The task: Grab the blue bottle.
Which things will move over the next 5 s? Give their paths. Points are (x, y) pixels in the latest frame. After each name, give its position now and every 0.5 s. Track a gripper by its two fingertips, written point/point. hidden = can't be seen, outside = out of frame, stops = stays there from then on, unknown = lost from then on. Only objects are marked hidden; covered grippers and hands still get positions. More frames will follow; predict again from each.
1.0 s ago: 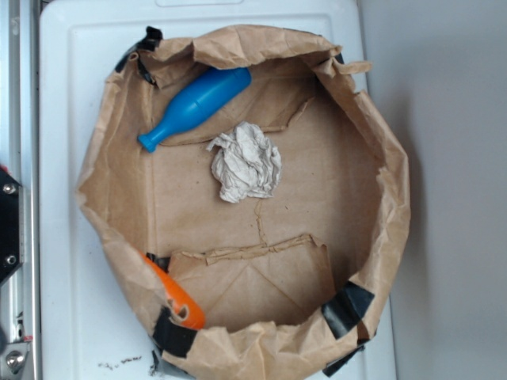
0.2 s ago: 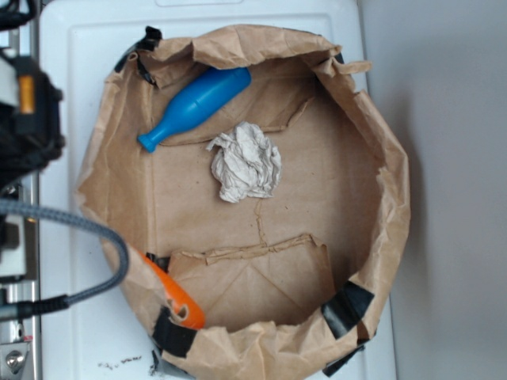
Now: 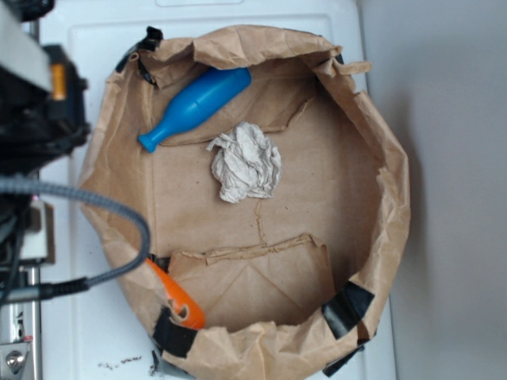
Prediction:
blue plastic bottle: (197, 104) (197, 104) hidden hidden (197, 104) (199, 105) (198, 127) (195, 178) (189, 208) (190, 217) (194, 213)
crumpled white paper: (246, 162) (246, 162) (246, 162) (246, 162) (246, 162) (246, 161) (242, 161) (234, 165) (220, 170) (196, 174) (217, 176)
orange toy carrot: (176, 302) (176, 302) (176, 302) (176, 302) (176, 302) (184, 305) (195, 303) (211, 295) (242, 281) (240, 302) (240, 301)
black robot gripper: (44, 231)/(44, 115) (82, 227)/(86, 114) (154, 237)/(170, 131) (182, 216)/(198, 123) (210, 194)/(226, 115) (235, 167)/(233, 100) (251, 151)/(236, 93) (254, 153)/(233, 99) (247, 162)/(224, 111) (215, 182)/(197, 120) (201, 188)/(194, 125)

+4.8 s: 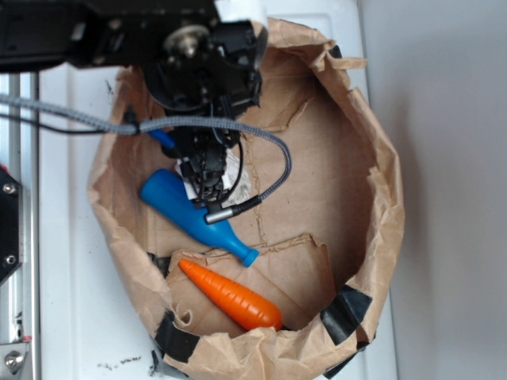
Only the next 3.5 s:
blue plastic bottle: (193, 213) (195, 212) (195, 212) (195, 212) (195, 212) (199, 211) (214, 207) (241, 199)
crumpled white paper: (217, 174) (217, 177) (217, 177) (217, 177) (217, 177) (232, 175) (256, 173) (277, 173)
black robot gripper: (206, 186)/(194, 123) (196, 190)/(195, 127) (193, 193)/(200, 130) (186, 207)/(206, 144) (172, 223)/(204, 163) (168, 228)/(201, 172) (182, 228)/(212, 172) (201, 221)/(230, 164)

